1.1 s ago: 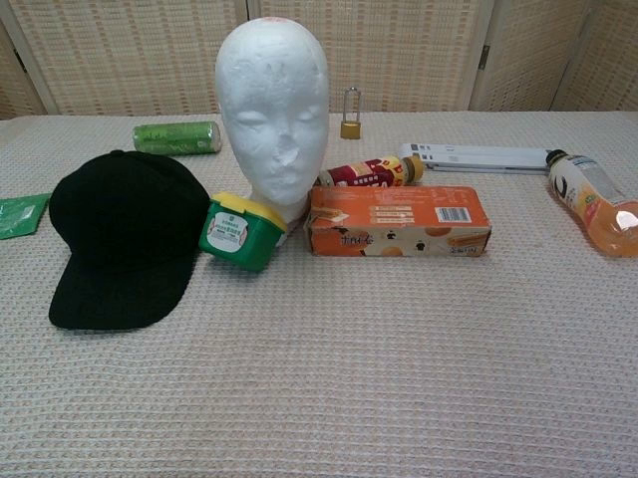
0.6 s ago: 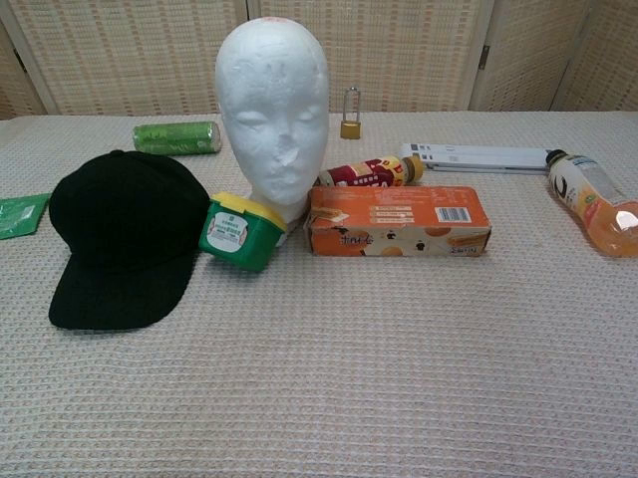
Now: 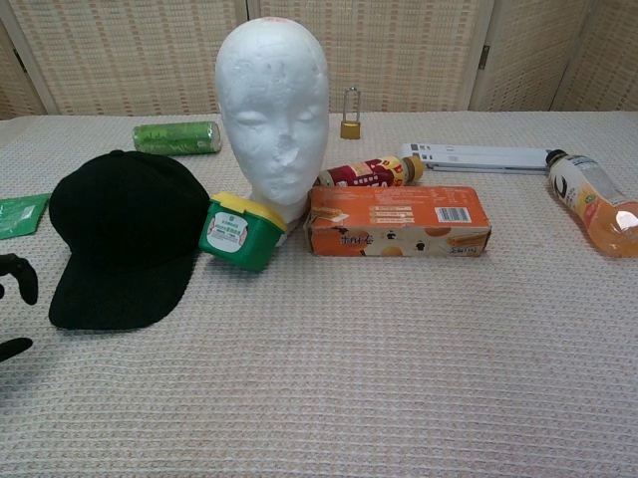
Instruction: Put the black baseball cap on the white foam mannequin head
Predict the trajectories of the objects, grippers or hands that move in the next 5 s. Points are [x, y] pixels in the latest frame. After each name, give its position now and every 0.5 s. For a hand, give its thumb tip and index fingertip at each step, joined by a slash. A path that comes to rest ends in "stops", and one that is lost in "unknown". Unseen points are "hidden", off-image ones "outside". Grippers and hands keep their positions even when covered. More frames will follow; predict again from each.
black baseball cap: [127, 237] [127, 237] [131, 231] [136, 218] [137, 191] [120, 133] [139, 31] [245, 10] [301, 52] [279, 80] [264, 99]
five-fingered robot hand: [30, 343]/[31, 301] [76, 343]/[86, 296] [101, 321]/[108, 294] [98, 296]/[103, 279] [86, 244]/[93, 230] [47, 184]/[52, 151] outside outside [230, 94]/[236, 80] [193, 122]/[207, 61] [136, 154]/[152, 11]

